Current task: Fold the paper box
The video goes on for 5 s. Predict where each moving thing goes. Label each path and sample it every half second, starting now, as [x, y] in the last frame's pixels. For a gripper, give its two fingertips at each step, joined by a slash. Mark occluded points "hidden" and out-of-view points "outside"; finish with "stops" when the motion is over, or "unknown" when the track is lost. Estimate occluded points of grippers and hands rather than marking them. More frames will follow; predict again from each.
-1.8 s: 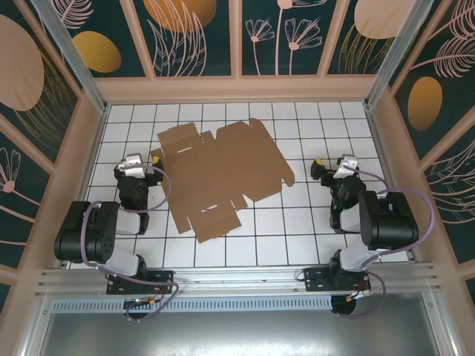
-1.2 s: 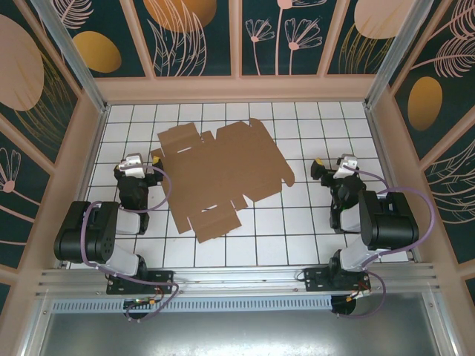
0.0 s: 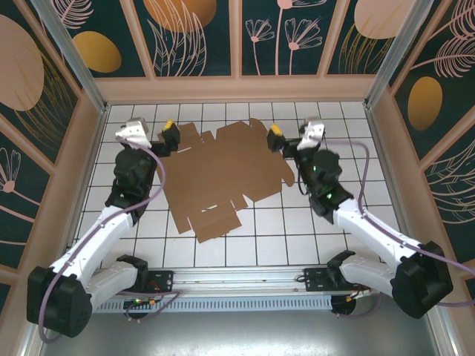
brown cardboard box blank: [219, 175] [219, 175] [220, 174] [233, 169] [238, 168] [238, 168] [238, 167] [238, 166] [237, 165] [242, 162] [244, 161]
robot's left gripper: [139, 125]/[168, 121] [175, 146]/[190, 139] [195, 168]/[195, 168] [203, 175]/[203, 175] [207, 173]/[208, 173] [203, 192]/[203, 192] [203, 193]/[203, 193] [203, 192]/[204, 192] [200, 185]/[205, 181] [183, 200]/[191, 186] [191, 189]/[195, 176]
robot's right gripper: [276, 124]/[306, 120] [265, 134]/[282, 138] [261, 157]/[261, 157] [270, 148]/[273, 149] [276, 156]/[286, 163] [265, 211]/[276, 219] [261, 211]/[270, 220] [261, 211]/[264, 215] [265, 211]/[265, 211] [268, 205]/[268, 206] [268, 205]/[268, 206]

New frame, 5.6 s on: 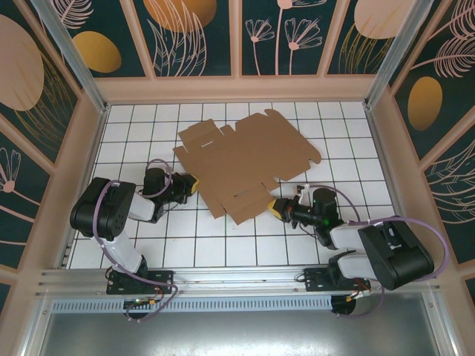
brown cardboard box blank: [245, 162] [243, 161] [243, 168] [245, 173] [248, 171] [253, 167] [260, 165] [255, 177] stops
robot's left gripper: [198, 181]/[198, 180] [198, 172]/[198, 172] [195, 176]/[196, 176] [195, 180]/[195, 180] [198, 174]/[199, 174] [213, 163]/[217, 158] [234, 151]/[244, 142] [242, 147]/[254, 138] [233, 139]/[246, 137] [237, 137]/[237, 137] [237, 138]/[237, 138]
robot's right gripper: [268, 205]/[269, 205] [279, 184]/[287, 192] [259, 157]/[260, 158] [247, 169]/[248, 169] [247, 173]/[247, 173] [245, 172]/[245, 172] [242, 173]/[242, 173] [240, 178]/[241, 178] [242, 175]/[243, 176] [243, 174]/[244, 175] [242, 171]/[243, 172]

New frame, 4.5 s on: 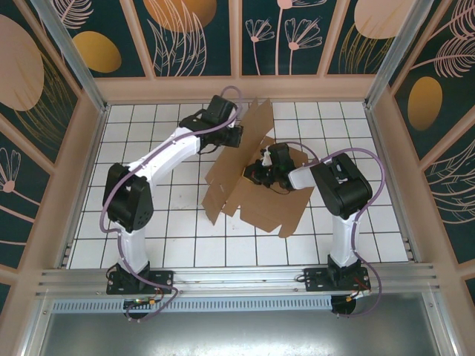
brown cardboard box blank: [255, 175] [257, 174] [254, 172] [252, 170] [246, 170] stops
robot's left gripper: [237, 136]/[237, 137] [237, 138]/[237, 138] [226, 137]/[226, 138] [229, 134]/[229, 135] [228, 137]/[229, 137] [224, 139]/[225, 139] [223, 139]/[223, 139] [231, 137]/[231, 138] stops
robot's right gripper: [243, 174]/[244, 175] [242, 171]/[243, 172] [262, 166]/[265, 171] [274, 182]/[274, 182] [253, 184]/[254, 184] [256, 182]/[256, 184] [286, 141]/[289, 151] [277, 117]/[281, 127] [262, 125]/[265, 132] [258, 121]/[260, 127] [255, 119]/[255, 122]

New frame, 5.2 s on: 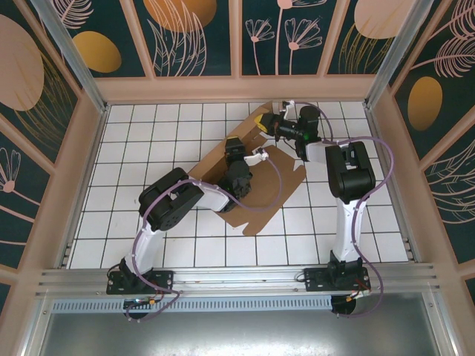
brown cardboard box blank: [246, 171] [243, 171] [246, 172] [248, 173] [244, 174] [243, 175] [241, 176] [238, 177] [237, 176] stops
robot's left gripper: [232, 137]/[232, 141] [232, 128]/[242, 145] [226, 130]/[248, 144] [199, 126]/[209, 119] [211, 142]/[215, 129] [209, 147]/[210, 134] [210, 138]/[211, 130] [211, 139]/[211, 137] [216, 132]/[216, 131] [212, 132]/[212, 131] [213, 134]/[213, 134]
robot's right gripper: [255, 120]/[255, 120] [259, 121]/[259, 121] [272, 121]/[272, 121] [282, 129]/[282, 129] [277, 133]/[277, 133] [277, 134]/[277, 135] [276, 135]/[276, 135] [273, 136]/[273, 136] [270, 133]/[270, 141] [276, 129]/[284, 138] [274, 127]/[287, 133]

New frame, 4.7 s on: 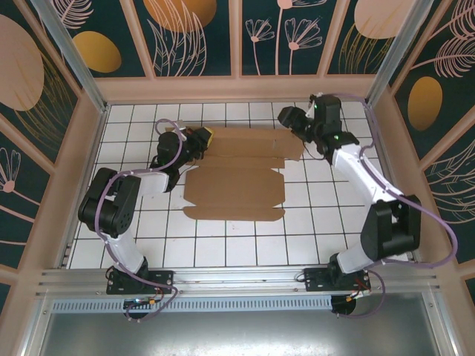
robot's right gripper: [280, 116]/[291, 124] [274, 128]/[286, 134] [267, 134]/[278, 142] [267, 136]/[270, 140] [279, 133]/[285, 139] [290, 162]/[296, 166] [287, 162]/[296, 168] [285, 159]/[294, 165] [280, 164]/[289, 170] [282, 156]/[288, 162] [279, 160]/[286, 166]

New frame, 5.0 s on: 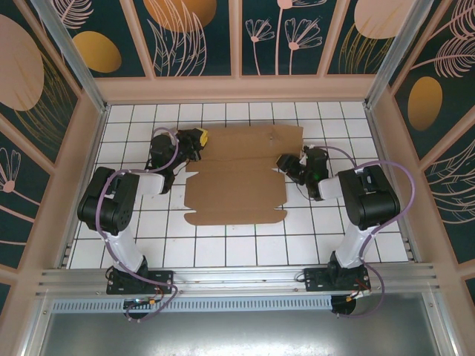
robot's right gripper: [279, 160]/[286, 167] [278, 158]/[282, 162] [271, 159]/[275, 161] [259, 158]/[267, 161] [260, 157]/[268, 161] [256, 158]/[264, 162] [256, 158]/[266, 160] [278, 160]/[286, 162] [304, 127]/[314, 130] [291, 138]/[306, 132] [287, 136]/[295, 131]

